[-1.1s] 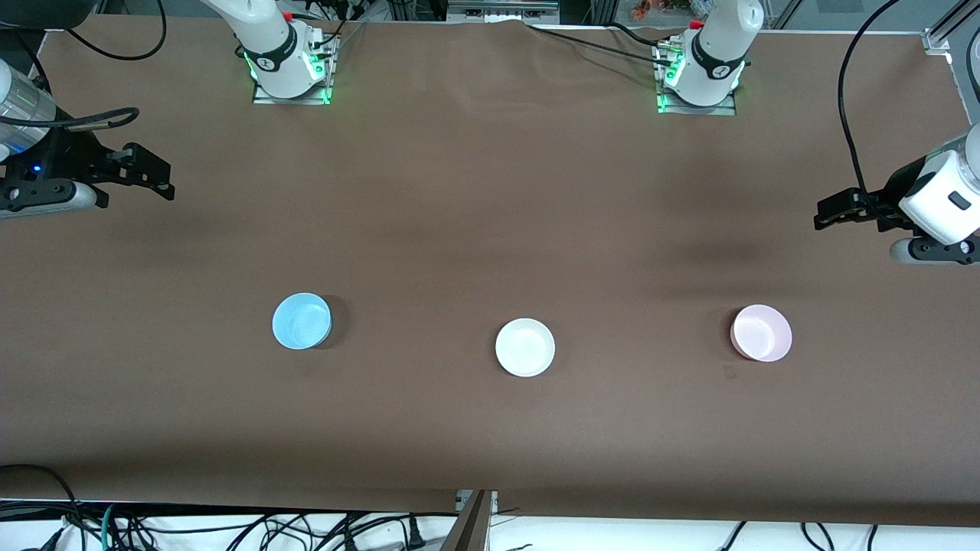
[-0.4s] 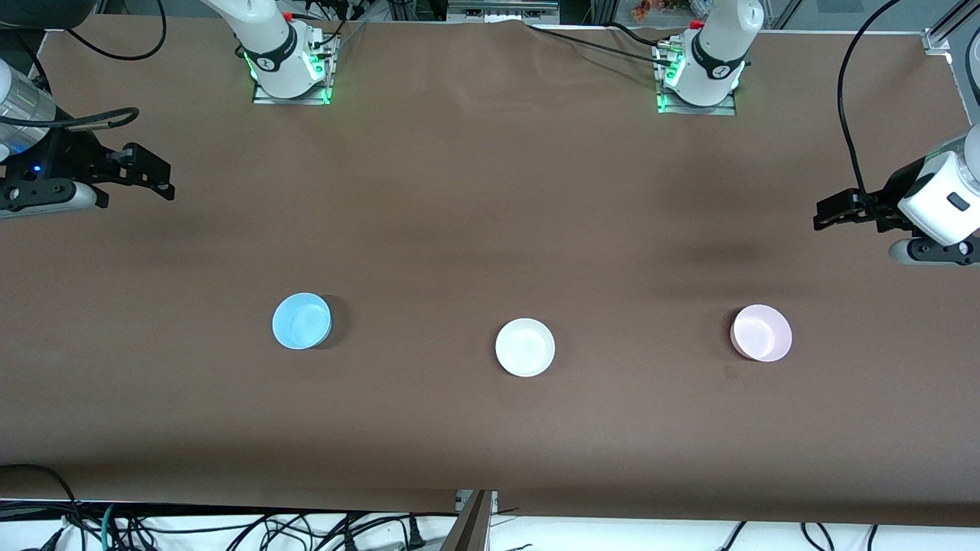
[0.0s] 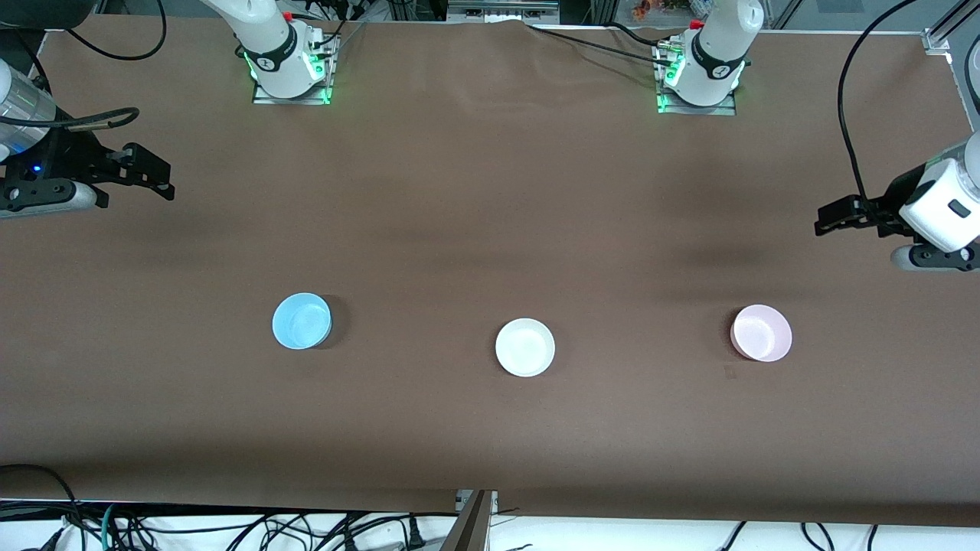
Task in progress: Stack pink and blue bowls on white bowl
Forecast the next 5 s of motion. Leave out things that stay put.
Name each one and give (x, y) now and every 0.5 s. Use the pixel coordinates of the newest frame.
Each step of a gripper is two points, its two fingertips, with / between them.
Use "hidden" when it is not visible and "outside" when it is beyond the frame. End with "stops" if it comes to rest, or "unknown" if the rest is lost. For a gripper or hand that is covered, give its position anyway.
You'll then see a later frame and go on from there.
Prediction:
pink bowl: (761, 332) (761, 332) (761, 332) (761, 332) (761, 332) (759, 333) (733, 344) (649, 352) (567, 349) (532, 347) (527, 346)
robot's left gripper: (818, 229)/(876, 230) (820, 277)/(870, 272) (802, 318)/(841, 317) (778, 329)/(809, 329) (775, 331)/(796, 331) (779, 331)/(785, 331) (775, 344)/(776, 344) (670, 349)/(671, 349) (588, 342)/(589, 342) (550, 340)/(551, 339) (551, 340)/(552, 340)
robot's right gripper: (109, 202)/(169, 195) (108, 204)/(168, 197) (105, 204)/(166, 197) (104, 204)/(165, 198) (104, 204)/(165, 198) (145, 233)/(200, 227) (194, 291)/(242, 286) (241, 323)/(282, 319) (260, 323)/(285, 321) (276, 325)/(280, 324) (286, 328)/(288, 328)

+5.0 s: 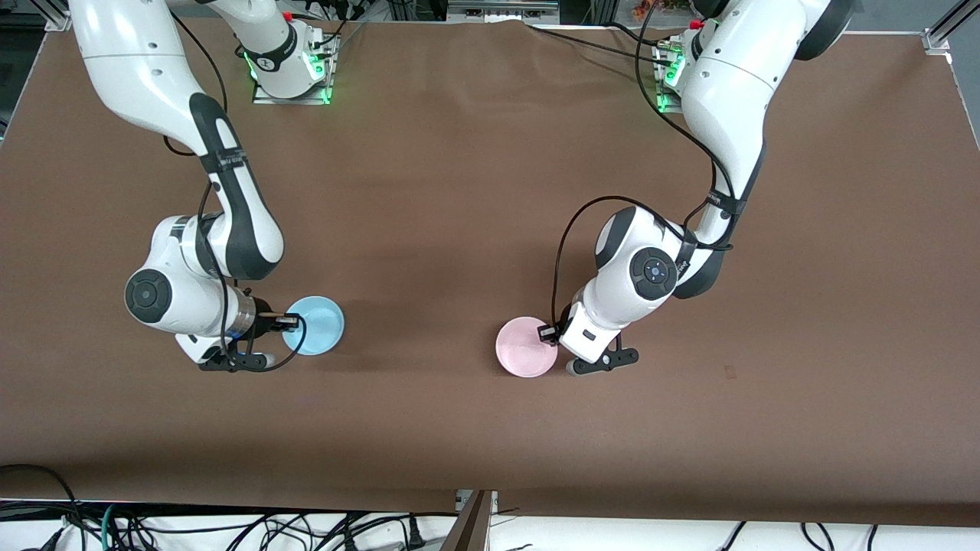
blue bowl: (314, 324) (363, 315) (390, 311) (440, 318) (490, 325) (527, 331) (527, 335) (527, 340) stops
robot's left gripper: (551, 340)/(552, 340) (551, 339)/(552, 339) (549, 338)/(554, 337) (562, 337)/(596, 327) (757, 297)/(806, 282) (827, 248)/(883, 235) (804, 234)/(860, 228) stops
robot's right gripper: (288, 327)/(290, 327) (337, 314)/(339, 314) (365, 306)/(367, 307) (398, 302)/(399, 303) (477, 315)/(478, 316) (506, 323)/(507, 324) (505, 327)/(506, 327) (503, 331)/(505, 331) (502, 331)/(507, 333) (489, 322)/(513, 333) (374, 320)/(418, 338)

